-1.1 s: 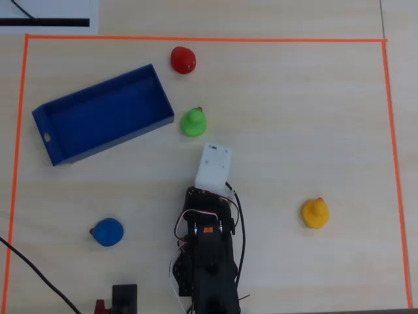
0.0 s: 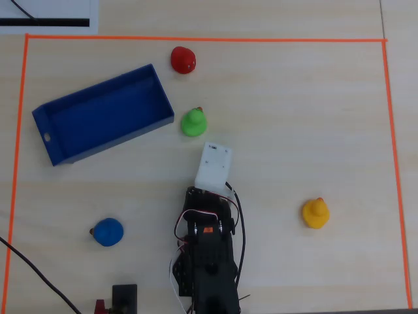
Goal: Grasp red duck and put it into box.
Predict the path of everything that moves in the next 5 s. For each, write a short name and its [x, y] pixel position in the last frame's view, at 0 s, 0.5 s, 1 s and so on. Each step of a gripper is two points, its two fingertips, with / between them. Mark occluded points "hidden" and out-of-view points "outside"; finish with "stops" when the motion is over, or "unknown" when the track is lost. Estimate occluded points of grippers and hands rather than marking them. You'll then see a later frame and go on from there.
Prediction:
gripper: [204, 193]/[198, 192] [204, 193]/[198, 192] [204, 193]/[198, 192] [204, 193]/[198, 192] [204, 194]/[202, 193] [217, 148]/[183, 138] [216, 83]/[183, 68] [192, 69]/[161, 56] [206, 67]/[176, 54] [204, 66]/[176, 53] [201, 59]/[198, 56]

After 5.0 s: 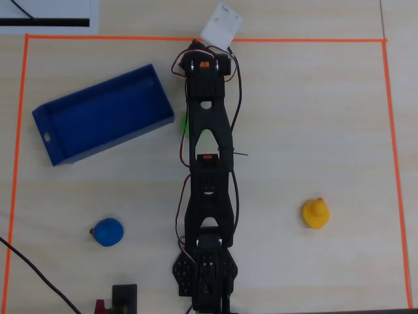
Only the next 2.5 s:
red duck: hidden [113, 104] hidden [107, 128] stops
gripper: [201, 59]/[198, 56] [125, 107]/[121, 104] [112, 116]/[97, 111] [159, 103]/[159, 103] [219, 148]/[219, 148] [215, 185]/[215, 185]

